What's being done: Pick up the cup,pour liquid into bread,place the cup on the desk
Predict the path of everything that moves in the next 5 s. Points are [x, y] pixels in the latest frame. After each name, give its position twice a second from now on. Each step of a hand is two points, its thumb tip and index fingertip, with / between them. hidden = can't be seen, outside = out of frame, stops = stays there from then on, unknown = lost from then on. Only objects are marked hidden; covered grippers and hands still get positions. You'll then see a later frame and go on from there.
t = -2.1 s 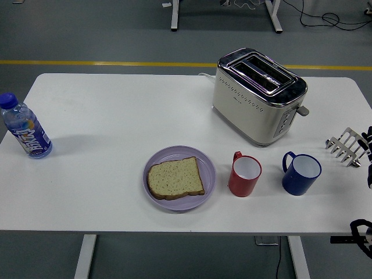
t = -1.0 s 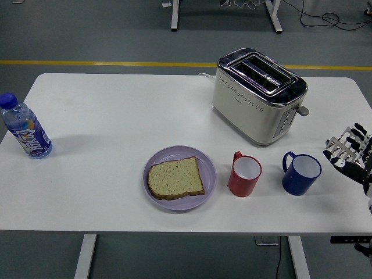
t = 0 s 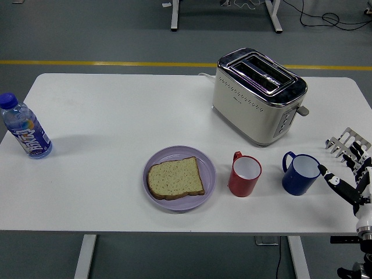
five-fingered robot hand: [320, 166]/[355, 143] [310, 173]/[343, 150] [303, 178]/[334, 153] [298, 180]/[328, 155] [293, 180]/[321, 155] [289, 180]/[317, 154] [287, 181]/[315, 155] [287, 181]/[315, 155] [286, 176]/[314, 151] [288, 171]/[317, 148] [287, 170]/[313, 149]

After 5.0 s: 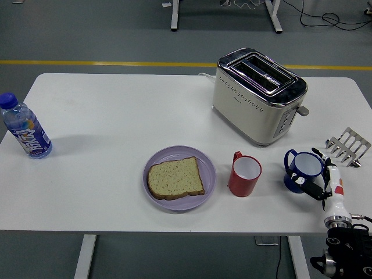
blue mug: [303, 171] [303, 171] [303, 171] [304, 171] [306, 165] [306, 150] [287, 136] [255, 122] [233, 113] [221, 113] [219, 119]
five-fingered robot hand: [287, 170]/[313, 149] [288, 170]/[307, 152] [287, 170]/[306, 155] [289, 168]/[308, 155] [291, 161]/[311, 147] [290, 148]/[312, 132] [269, 139]/[290, 115] [236, 132]/[254, 102] [216, 128]/[229, 95] [208, 130]/[214, 95] [207, 136]/[210, 101]

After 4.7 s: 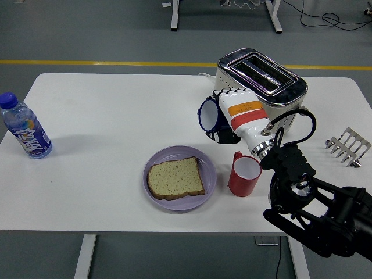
blue mug: [218, 115] [219, 121] [217, 115] [219, 109] [245, 103] [291, 101] [324, 118] [329, 139] [319, 152] [310, 157] [305, 164]
five-fingered robot hand: [206, 133]/[210, 97] [208, 138]/[210, 103] [203, 133]/[208, 97] [204, 124]/[214, 88] [227, 109]/[247, 78] [274, 100]/[297, 77] [308, 116]/[334, 97] [312, 138]/[338, 119] [302, 151]/[326, 131] [295, 156]/[317, 137] [290, 163]/[311, 145]

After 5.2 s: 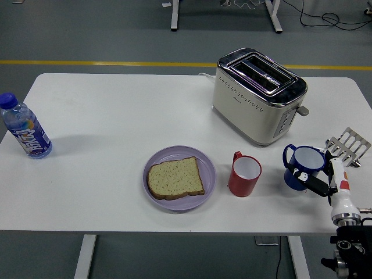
blue mug: [303, 167] [300, 168] [300, 167] [299, 171] [298, 173] [298, 173] [297, 173] [298, 174] [299, 175] stops
five-fingered robot hand: [288, 166]/[308, 148] [284, 166]/[305, 149] [284, 166]/[305, 149] [283, 169]/[303, 152] [283, 170]/[302, 154] [282, 171]/[302, 155] [281, 171]/[301, 155] [282, 172]/[303, 156] [283, 174]/[304, 157] [282, 177]/[304, 155] [283, 177]/[311, 151]

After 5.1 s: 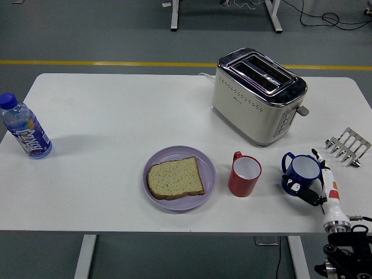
five-fingered robot hand: [284, 177]/[313, 150] [285, 178]/[314, 147] [286, 179]/[315, 146] [285, 180]/[315, 147] [286, 181]/[315, 147] [289, 182]/[319, 146] [291, 174]/[324, 136] [299, 157]/[338, 117] [323, 127]/[371, 91] [343, 102]/[371, 73] [363, 83]/[371, 63]

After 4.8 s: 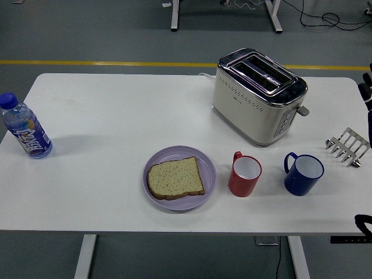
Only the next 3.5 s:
five-fingered robot hand: [360, 86]/[371, 65] [367, 79]/[371, 60] [352, 93]/[371, 67] [343, 106]/[371, 80] [340, 115]/[371, 88] [341, 112]/[371, 85] [345, 110]/[371, 83] [348, 104]/[371, 78]

